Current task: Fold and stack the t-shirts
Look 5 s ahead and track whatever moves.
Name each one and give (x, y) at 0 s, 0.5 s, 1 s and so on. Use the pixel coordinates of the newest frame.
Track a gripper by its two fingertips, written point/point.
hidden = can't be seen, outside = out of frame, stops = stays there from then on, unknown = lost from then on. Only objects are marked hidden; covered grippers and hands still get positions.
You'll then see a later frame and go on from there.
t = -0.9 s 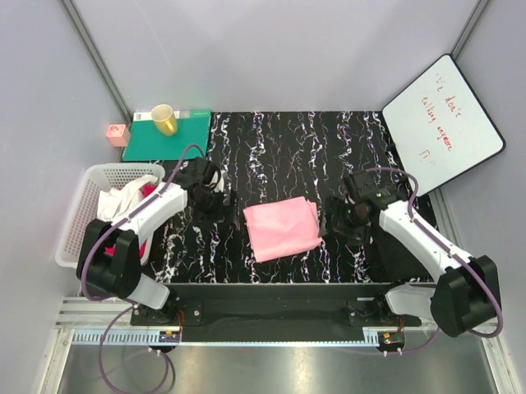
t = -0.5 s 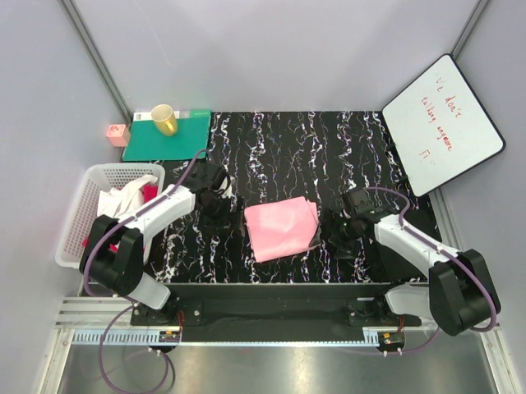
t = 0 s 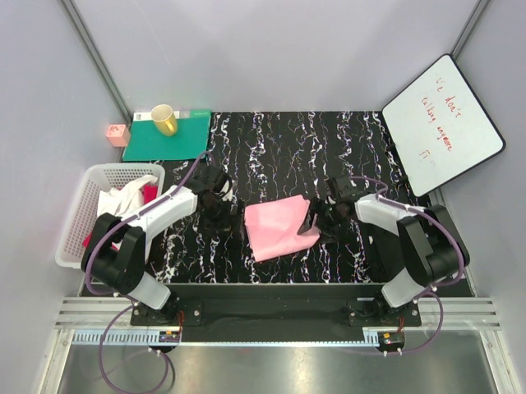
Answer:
folded pink t-shirt: (281, 227) (283, 225) (307, 227) (333, 224) (360, 218) (375, 225) (393, 230) (401, 235) stops
robot's left gripper: (217, 237)/(243, 237) (217, 237)/(243, 237) (218, 237)/(244, 238) (219, 237)/(244, 239) (219, 237)/(245, 239) (221, 236)/(247, 238) (226, 232)/(251, 234) (228, 229)/(253, 231) (226, 227)/(251, 229) (226, 207)/(252, 210) (221, 206)/(247, 210)
robot's right gripper: (299, 233)/(315, 241) (307, 236)/(307, 236) (333, 237)/(333, 237) (357, 219)/(357, 219) (387, 223)/(387, 223) (403, 229)/(403, 229) (420, 241)/(420, 241) (429, 252)/(429, 252) (432, 226)/(456, 246) (399, 178)/(421, 199) (328, 175)/(351, 186)

